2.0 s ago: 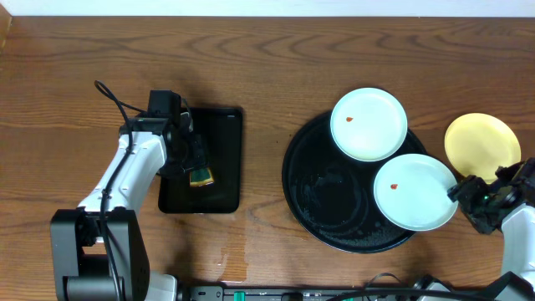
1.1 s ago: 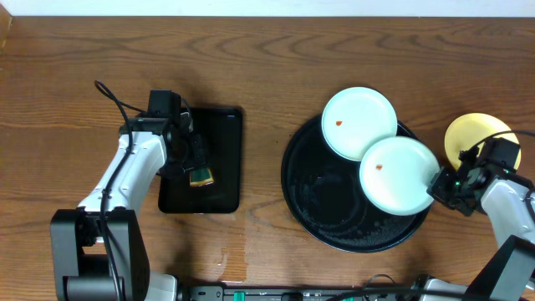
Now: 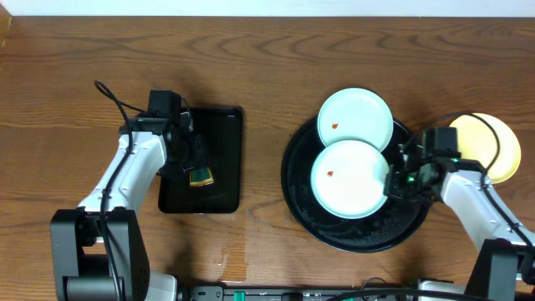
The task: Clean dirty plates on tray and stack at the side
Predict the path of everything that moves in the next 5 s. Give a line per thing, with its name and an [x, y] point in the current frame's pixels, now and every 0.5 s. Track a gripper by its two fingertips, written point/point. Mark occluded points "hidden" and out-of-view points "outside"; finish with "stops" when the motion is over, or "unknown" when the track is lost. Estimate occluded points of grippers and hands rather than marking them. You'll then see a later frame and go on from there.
pale green plate: [350, 179] [336, 177] stops
yellow and green sponge: [199, 167] [199, 167] [199, 167] [199, 166] [199, 163] [198, 160] [196, 153] [194, 145] [190, 123] [185, 95] [188, 119]
robot's left gripper: [194, 154]/[216, 149] [194, 155]/[216, 150] [195, 159]/[216, 154] [203, 164]/[212, 162] [196, 162]/[219, 156] [196, 151]/[216, 146] [205, 148]/[206, 148] [198, 129]/[199, 129] [193, 106]/[194, 106] [186, 81]/[188, 81] [189, 104]/[191, 104]
robot's right gripper: [388, 189]/[388, 189] [373, 186]/[373, 186] stops

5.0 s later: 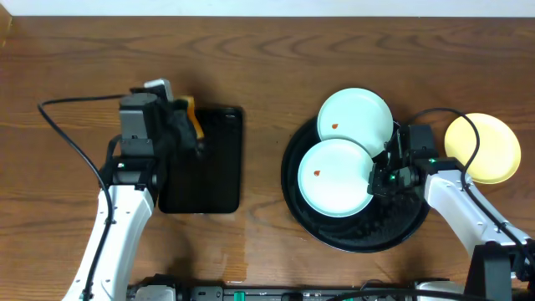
yellow and green sponge: [188, 119] [195, 151] [225, 147] [255, 142] [277, 148] [293, 160] [309, 172] [295, 163] [274, 149] [289, 156] [309, 170]
robot's left gripper: [189, 104]/[191, 104] [197, 135]/[199, 135] [203, 138]/[204, 137] [241, 131]/[242, 130] [317, 138]/[318, 138] [339, 170]/[341, 170] [326, 168]/[327, 168] [325, 150]/[327, 150] [280, 134]/[281, 133] [315, 144]/[316, 144] [343, 170]/[345, 171]

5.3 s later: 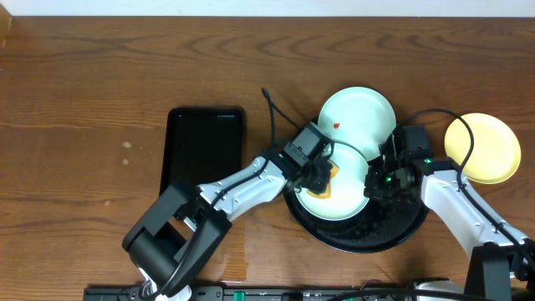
pale green plate: [333, 181] [333, 181] [333, 181] [333, 181] [334, 181] [334, 181] [334, 181] [338, 172] [343, 160] [365, 134] [373, 118]
pale green plate: [357, 124] [359, 125] [360, 125] [360, 125] [360, 125] [360, 125] [360, 125] [368, 113] [378, 97] [384, 89] [384, 89]
yellow and green sponge: [322, 179] [311, 161] [281, 155] [239, 156] [214, 157] [214, 160] stops
robot's left gripper: [335, 172]/[337, 172] [320, 157]/[322, 157] [282, 137]/[283, 137] [224, 129]/[225, 128] [220, 150]/[225, 149] [218, 151]/[227, 150] stops
robot's right gripper: [370, 190]/[370, 190] [369, 190]/[369, 190] [370, 191]/[370, 192] [370, 191]/[370, 192] [370, 191]/[370, 192] [367, 190]/[373, 192] [366, 185]/[373, 187] [363, 183]/[363, 183] [368, 161]/[368, 161] [403, 125]/[403, 125] [408, 99]/[408, 99]

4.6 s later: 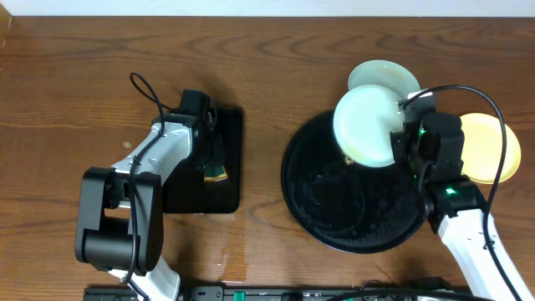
pale green plate: [373, 125] [373, 116] [376, 118] [409, 129] [460, 140] [485, 146] stops
pale green plate: [384, 89] [384, 89] [384, 89] [384, 89] [384, 89] [384, 89] [384, 89] [383, 88] [378, 86] [373, 83] [370, 82]
round black tray: [357, 181] [357, 181] [357, 181] [357, 181] [357, 181] [357, 181] [357, 181] [355, 180] [342, 175] [330, 169] [323, 166]
robot's right gripper: [410, 117]/[410, 117] [406, 96]/[406, 96] [406, 96]/[406, 96] [439, 123]/[439, 123] [513, 143]/[513, 143] [512, 158]/[516, 164] [447, 195]/[447, 195] [439, 216]/[439, 216] [404, 193]/[404, 193] [401, 181]/[412, 189] [410, 110]/[425, 119]

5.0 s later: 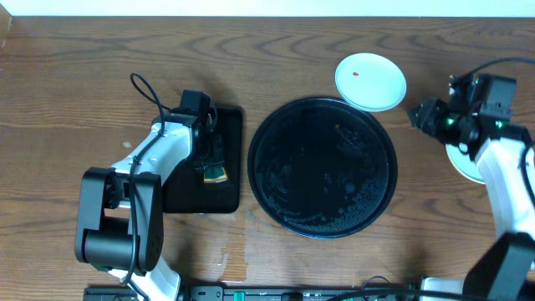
pale green plate: [370, 82] [370, 82] [366, 85] [356, 94] [352, 99] [345, 112] [333, 133] [328, 148] [324, 161] stops
yellow and green sponge: [214, 165] [214, 165] [214, 165] [214, 165] [214, 165] [214, 165] [214, 165] [214, 165] [214, 164] [212, 156] [202, 129]
robot's left gripper: [216, 154]/[228, 152] [216, 154]/[228, 152] [216, 154]/[228, 152] [216, 154]/[228, 152] [216, 154]/[228, 152] [216, 154]/[228, 152] [214, 155]/[229, 152] [219, 156]/[225, 155] [221, 152]/[223, 151] [221, 147]/[223, 147] [208, 115]/[210, 115]
robot's right gripper: [410, 110]/[425, 119] [387, 102]/[399, 113] [385, 103]/[396, 115] [384, 104]/[388, 108] [385, 108]/[385, 108] [383, 112]/[383, 112] [364, 139]/[364, 139] [360, 162]/[360, 162] stops

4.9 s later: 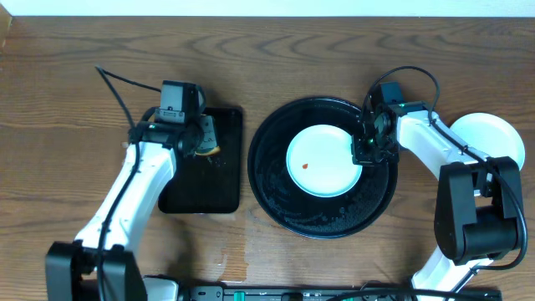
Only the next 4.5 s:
yellow and green sponge: [205, 136] [191, 99] [187, 92] [186, 90] [186, 90] [208, 125] [223, 138] [245, 140] [288, 136] [315, 158]
robot's left gripper: [211, 121]/[213, 121] [195, 86]/[197, 85] [191, 75]/[193, 75] [190, 74]/[193, 74] [190, 74]/[193, 74] [210, 113]/[212, 113] [231, 125]/[232, 125] [240, 128]/[242, 127] [297, 119]/[299, 119] [334, 153]/[336, 153]

